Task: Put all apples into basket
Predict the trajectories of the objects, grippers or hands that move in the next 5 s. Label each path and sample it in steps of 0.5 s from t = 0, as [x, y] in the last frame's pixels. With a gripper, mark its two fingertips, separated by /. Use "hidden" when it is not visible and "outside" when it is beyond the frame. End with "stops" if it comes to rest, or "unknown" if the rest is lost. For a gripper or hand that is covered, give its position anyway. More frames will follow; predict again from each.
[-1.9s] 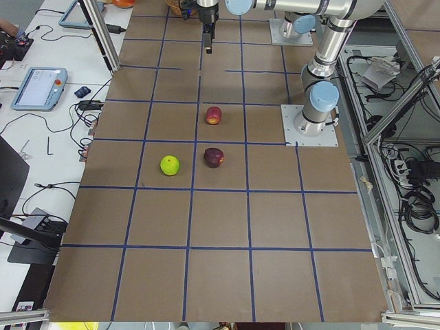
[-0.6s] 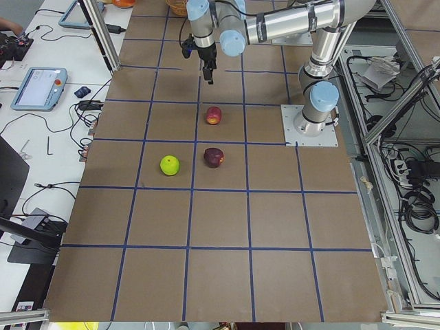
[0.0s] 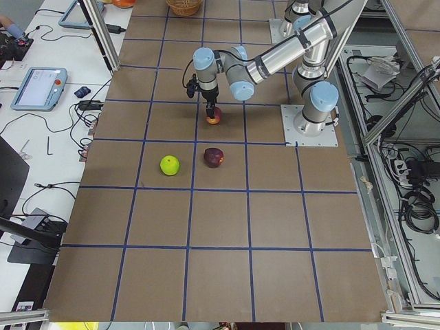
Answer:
red-yellow apple: [214, 115] [214, 115] [213, 94] [212, 70] [211, 65] [210, 61] stops
robot's left gripper: [213, 119]/[215, 104] [210, 124]/[210, 110] [210, 115]/[210, 105] [208, 80]/[209, 70] [211, 63]/[211, 54] [208, 63]/[209, 51] [201, 67]/[201, 54] [192, 89]/[197, 77] [192, 120]/[202, 106] [201, 150]/[212, 135] [210, 162]/[219, 146]
robot's right gripper: outside outside outside outside [193, 0]/outside [193, 0]/outside [193, 0]/outside [193, 1]/outside [193, 12]/[195, 2] [193, 41]/[194, 31] [201, 58]/[199, 48]

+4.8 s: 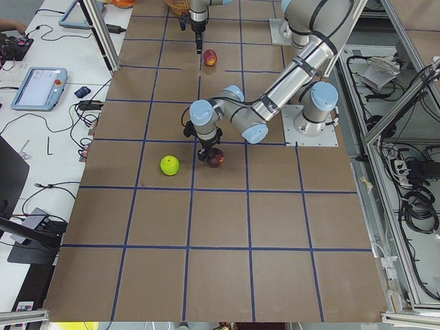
red-yellow apple: [210, 58] [210, 58] hidden hidden hidden hidden hidden [184, 1] hidden hidden hidden
dark red apple: [214, 157] [215, 158] [210, 134] [204, 107] [200, 76] [200, 67] [201, 60] [201, 54] stops
robot's left gripper: [207, 159]/[218, 144] [210, 165]/[219, 150] [206, 150]/[213, 137] [200, 114]/[206, 101] [198, 84]/[202, 72] [195, 59]/[196, 47] [198, 58]/[199, 48] [203, 58]/[205, 45] [195, 66]/[200, 56] [181, 98]/[190, 87] [170, 138]/[183, 124]
robot's right gripper: [199, 54]/[199, 44] [206, 61]/[202, 52] [213, 65]/[210, 56] [208, 58]/[206, 51] [191, 23]/[193, 17] outside outside outside outside [182, 23]/[181, 14] [191, 48]/[191, 38]

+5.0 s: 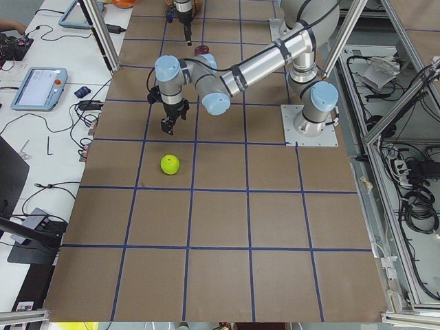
dark red apple: [201, 53] [201, 53] [201, 51] [193, 33] [184, 14] hidden hidden hidden hidden hidden hidden
green apple: [170, 165] [170, 165] [169, 165] [168, 144] [174, 101] [194, 66] [210, 59] [219, 60] stops
robot's left gripper: [171, 135]/[183, 122] [162, 160]/[176, 147] [164, 172]/[178, 158] [160, 160]/[170, 147] [171, 106]/[177, 94] [195, 70]/[195, 60] [215, 63]/[213, 54] [214, 61]/[214, 50] [190, 65]/[194, 54] [191, 60]/[197, 48] [198, 60]/[203, 47]
robot's right gripper: [190, 47]/[191, 37] [198, 58]/[198, 48] [201, 62]/[200, 52] [192, 45]/[191, 37] [178, 10]/[178, 3] outside outside outside [187, 10]/[187, 3] [203, 45]/[206, 36] [212, 61]/[215, 51]

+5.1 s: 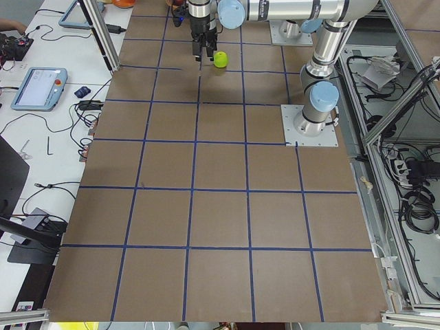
robot's right gripper: [213, 61]/[216, 52] [215, 65]/[218, 56] [218, 68]/[220, 59] [213, 60]/[214, 53] [205, 44]/[206, 37] [191, 15]/[191, 8] outside outside outside outside outside

